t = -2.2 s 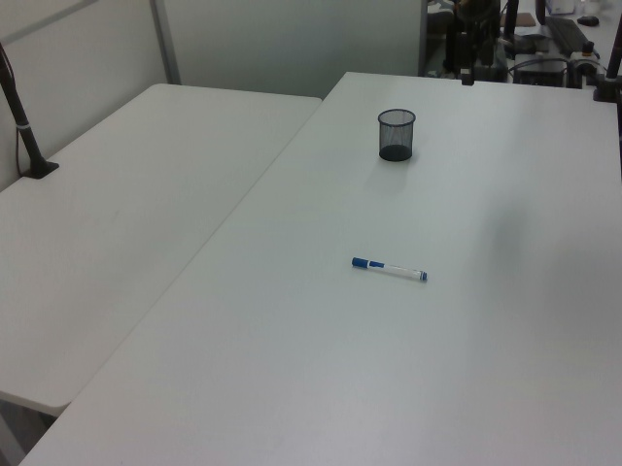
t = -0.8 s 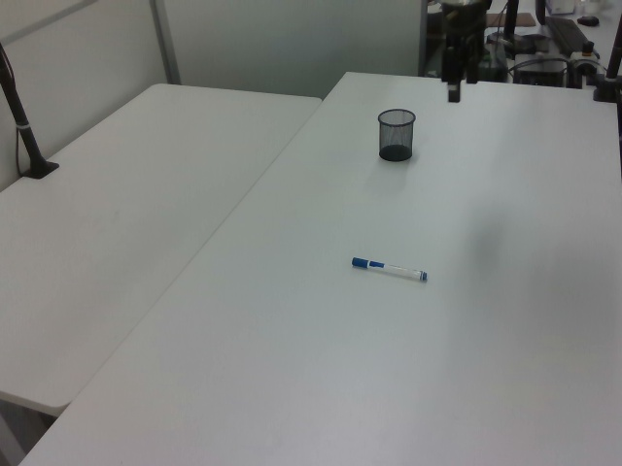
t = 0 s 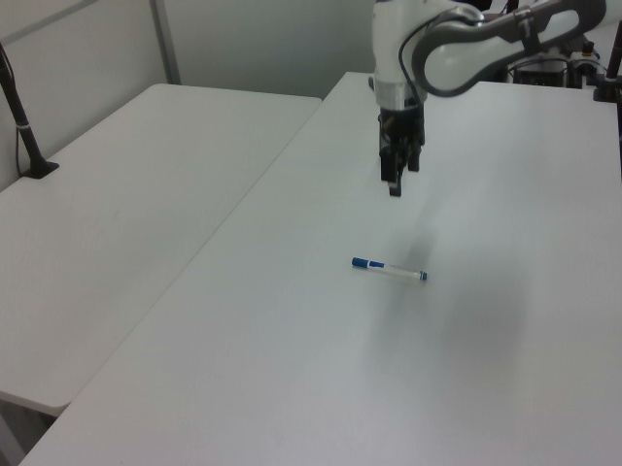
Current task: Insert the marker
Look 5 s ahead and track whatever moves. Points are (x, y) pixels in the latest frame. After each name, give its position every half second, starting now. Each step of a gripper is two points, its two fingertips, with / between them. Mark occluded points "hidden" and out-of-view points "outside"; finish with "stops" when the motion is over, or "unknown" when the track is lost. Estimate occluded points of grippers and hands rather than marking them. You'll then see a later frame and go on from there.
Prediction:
blue and white marker: (390, 269) (390, 269) (390, 269) (390, 269) (390, 269) (390, 269) (390, 269) (389, 271) (388, 273) (383, 262) (371, 222)
gripper: (414, 171)/(397, 193) (405, 228)/(391, 253) (395, 253)/(384, 275) (393, 260)/(386, 275) (392, 265)/(386, 278) (385, 258)/(376, 275) (362, 255)/(352, 271) (356, 262)/(349, 274) (353, 265)/(350, 271) (350, 258)/(347, 263) (341, 213)/(337, 217)

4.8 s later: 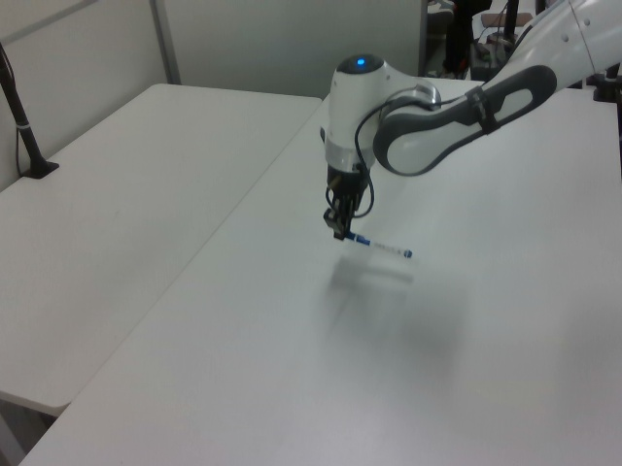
blue and white marker: (376, 244) (363, 171) (357, 99) (367, 58) (385, 57) (398, 82) (394, 100) (395, 131) stops
gripper: (344, 235)/(340, 240) (329, 155)/(325, 159) (334, 68)/(329, 70) (354, 21)/(349, 22) (378, 27)/(373, 28) (389, 54)/(384, 56) (383, 74)/(377, 77) (388, 70)/(364, 80) (397, 78)/(370, 87) (425, 113)/(396, 129) (452, 95)/(431, 112)

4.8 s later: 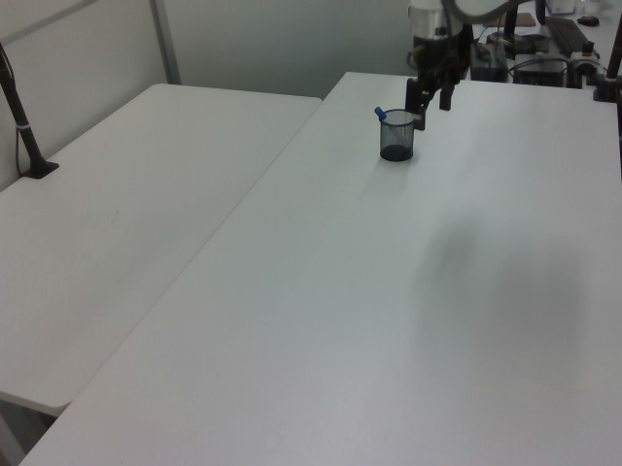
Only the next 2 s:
gripper: (445, 111)/(421, 129) (470, 87)/(450, 104) (480, 71)/(455, 84) (485, 64)/(460, 77) (484, 63)/(461, 76)

